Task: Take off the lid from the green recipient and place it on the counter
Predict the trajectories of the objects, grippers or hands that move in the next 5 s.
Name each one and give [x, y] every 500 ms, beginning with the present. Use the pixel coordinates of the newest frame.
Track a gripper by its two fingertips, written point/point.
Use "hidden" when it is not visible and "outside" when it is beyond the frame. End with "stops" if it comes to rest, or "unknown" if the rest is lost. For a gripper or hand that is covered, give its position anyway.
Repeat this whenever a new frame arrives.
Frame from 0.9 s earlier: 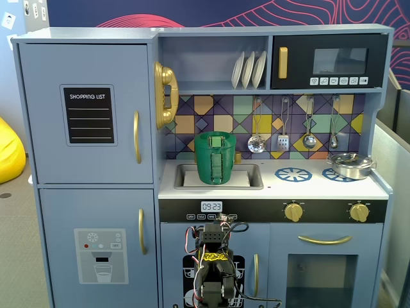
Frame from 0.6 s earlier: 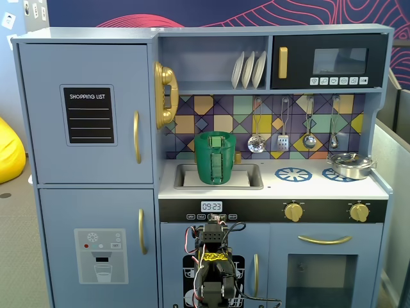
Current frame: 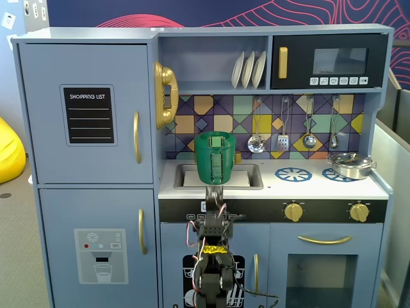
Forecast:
green round lid: [215, 140] [215, 140] [215, 140] [215, 140] [215, 140] [215, 139] [216, 136] [217, 132] [245, 134] [284, 144] [293, 164]
black robot gripper: [209, 209]/[220, 209] [206, 178]/[222, 175] [206, 157]/[226, 156] [207, 144]/[227, 144] [209, 141]/[225, 141] [211, 140]/[223, 140] [211, 137]/[223, 137] [211, 133]/[223, 133] [234, 135]/[246, 135] [267, 144]/[279, 146] [278, 165]/[289, 167]

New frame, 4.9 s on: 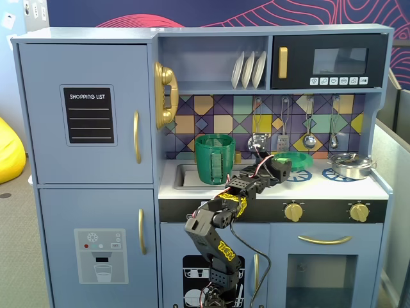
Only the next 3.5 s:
green round lid: [292, 161] [294, 178] stops
black robot gripper: [277, 162]/[288, 164] [281, 176]/[291, 178] [278, 178]/[292, 181] [261, 171]/[275, 175] [223, 178]/[238, 180] [206, 198]/[220, 198] [208, 218]/[219, 218] [209, 237]/[219, 237]

